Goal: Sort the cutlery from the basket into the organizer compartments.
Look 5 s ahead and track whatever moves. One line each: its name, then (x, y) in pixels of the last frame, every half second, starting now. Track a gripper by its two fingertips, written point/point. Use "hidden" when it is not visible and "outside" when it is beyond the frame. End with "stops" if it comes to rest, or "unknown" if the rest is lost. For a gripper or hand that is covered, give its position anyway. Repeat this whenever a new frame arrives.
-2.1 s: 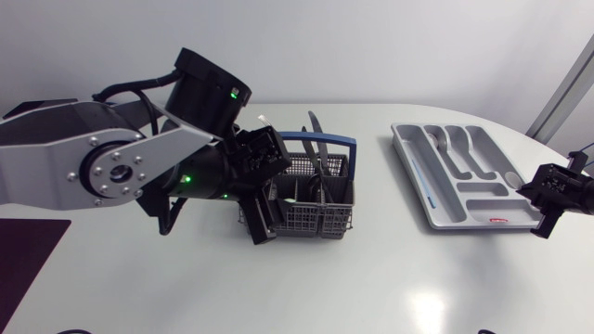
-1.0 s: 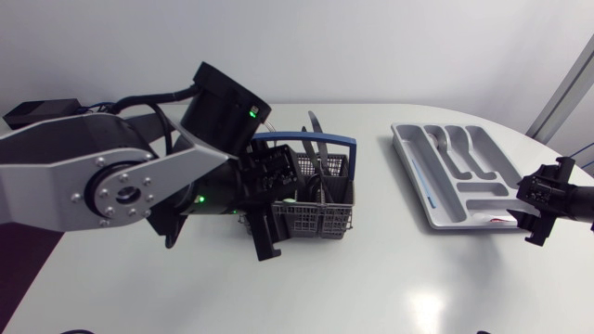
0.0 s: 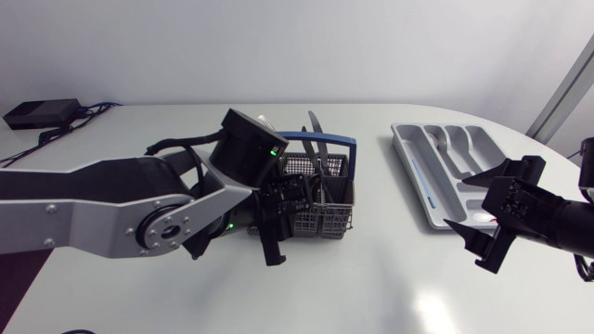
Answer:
robot's left gripper: (288, 194)/(292, 219) (286, 196)/(289, 214) (284, 194)/(286, 210) (283, 193)/(286, 208) (283, 193)/(285, 208) (283, 193)/(285, 208) (281, 187)/(283, 202) (279, 189)/(281, 204) (281, 192)/(283, 207) (284, 190)/(286, 205) (288, 190)/(290, 204)
robot's right gripper: (442, 224)/(462, 184) (429, 230)/(448, 188) (410, 237)/(427, 192) (390, 249)/(406, 202) (383, 252)/(398, 205) (360, 255)/(376, 208) (356, 258)/(371, 211) stops

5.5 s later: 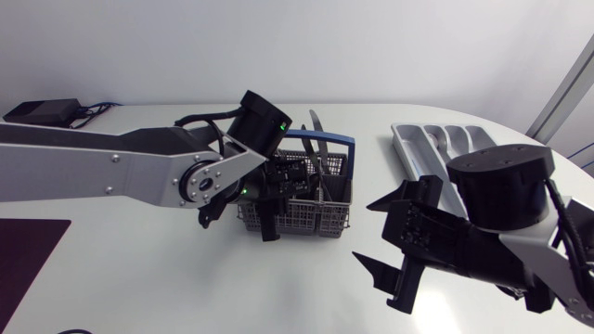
green plastic spoon: hidden hidden hidden (292, 160) (318, 178) (330, 184) (336, 180) (342, 182) (375, 191) (437, 209) (478, 205)
robot's left gripper: (284, 190)/(285, 203) (288, 199)/(289, 202) (289, 172)/(289, 173) (287, 162)/(287, 163) (316, 172)/(317, 172) (312, 169)/(313, 169) (318, 168)/(318, 168) (310, 152)/(327, 159) (270, 124)/(295, 136) (292, 167)/(313, 188) (299, 169)/(319, 190)
robot's right gripper: (353, 257)/(368, 209) (350, 259)/(365, 211) (346, 264)/(361, 215) (330, 254)/(352, 203) (310, 223)/(337, 177) (322, 190)/(336, 171) (324, 176)/(328, 171) (326, 182)/(327, 180) (365, 188)/(366, 186) (427, 216)/(428, 214) (467, 208)/(467, 206)

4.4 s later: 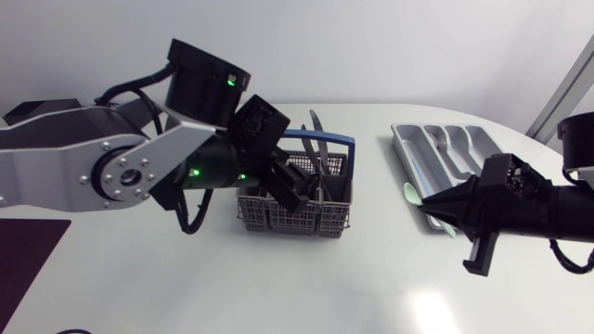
green plastic spoon: (429, 210) (470, 206) (473, 209) (450, 217) (445, 219) (446, 219) (446, 219) (451, 215) (460, 207) (491, 206) (499, 213)
robot's left gripper: (288, 164)/(310, 185) (299, 170)/(319, 192) (299, 173)/(318, 194) (298, 174)/(317, 195) (293, 177)/(312, 198) stops
robot's right gripper: (418, 209)/(418, 207) (460, 211)/(461, 209) (488, 207)/(489, 201) (482, 208)/(483, 197) (438, 216)/(446, 201) (436, 225)/(447, 214) (438, 223)/(449, 216) (439, 226)/(443, 224) (444, 217)/(445, 217) (490, 215)/(490, 214) (495, 222)/(495, 221)

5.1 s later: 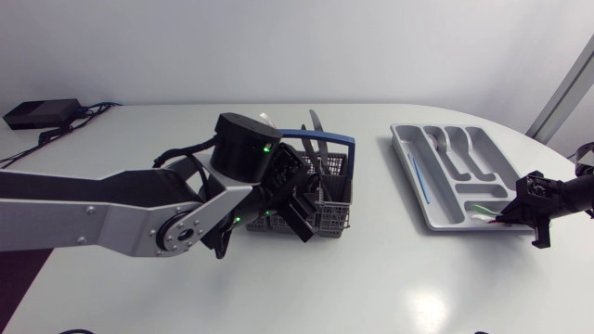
small metal spoon: (313, 195) (313, 195) (313, 195) hidden hidden hidden hidden hidden (310, 156) (311, 151) (311, 151)
robot's left gripper: (294, 181)/(313, 203) (297, 182)/(316, 205) (297, 182)/(316, 205) (300, 175)/(319, 195) (304, 173)/(317, 186) (309, 177)/(318, 186) (313, 181)/(315, 183) (313, 179)/(313, 179) (303, 137)/(304, 137) (307, 133)/(308, 133) (306, 128)/(306, 128)
robot's right gripper: (495, 223)/(495, 222) (488, 220)/(488, 219) (495, 224)/(494, 192) (449, 247)/(452, 206) (404, 246)/(414, 207) (395, 250)/(406, 209) (392, 254)/(403, 213) (389, 252)/(401, 210) (369, 236)/(387, 189) (323, 186)/(348, 153) (309, 156)/(322, 143)

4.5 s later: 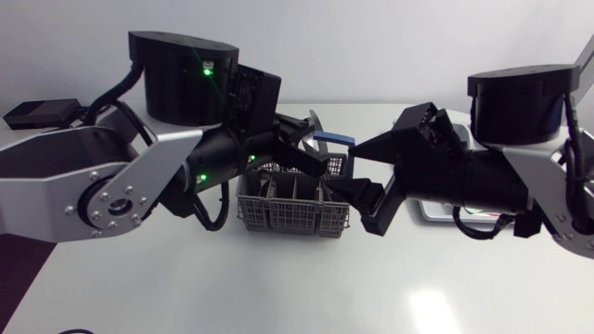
small metal spoon: (311, 151) (311, 151) (311, 150) (311, 160) (353, 176) (424, 192) (485, 204) (504, 203) (511, 206) (501, 210) (496, 211)
robot's left gripper: (307, 133)/(308, 133) (306, 128)/(306, 128) (302, 131)/(303, 131) (301, 132)/(306, 134) (275, 97)/(296, 101) (239, 87)/(261, 95) (246, 110)/(267, 120) (254, 122)/(274, 135) (260, 142)/(278, 156) (265, 153)/(282, 167) (270, 157)/(286, 170)
robot's right gripper: (323, 186)/(348, 153) (309, 156)/(322, 143) (307, 154)/(309, 152) (307, 155)/(308, 155) (304, 169)/(304, 169) (403, 190)/(403, 190) (484, 205)/(484, 204) (496, 206)/(496, 206) (505, 205)/(505, 205) (493, 216)/(492, 210) (482, 226)/(482, 195)

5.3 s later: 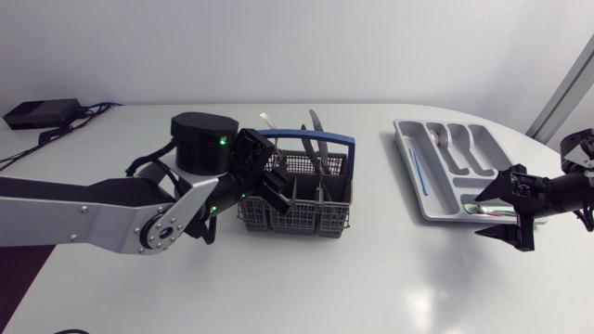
metal fork: (274, 184) (274, 184) (274, 184) (274, 184) (273, 180) (274, 172) (277, 151) (294, 141) (312, 157) (329, 180) (332, 188)
robot's left gripper: (272, 160)/(287, 173) (273, 160)/(288, 173) (279, 169)/(286, 175) (286, 159)/(288, 161) (289, 157)/(289, 157) (293, 137)/(293, 137) (304, 116)/(305, 116) (298, 98)/(298, 98) (329, 137)/(329, 137) (341, 147)/(341, 147) (342, 150)/(342, 150)
robot's right gripper: (474, 237)/(474, 202) (447, 219)/(454, 183) (411, 232)/(420, 196) (403, 237)/(411, 200) (402, 240)/(410, 203) (396, 243)/(404, 204) (397, 233)/(407, 190) (372, 233)/(380, 182) (353, 225)/(357, 173) (327, 211)/(328, 181) (322, 198)/(322, 194)

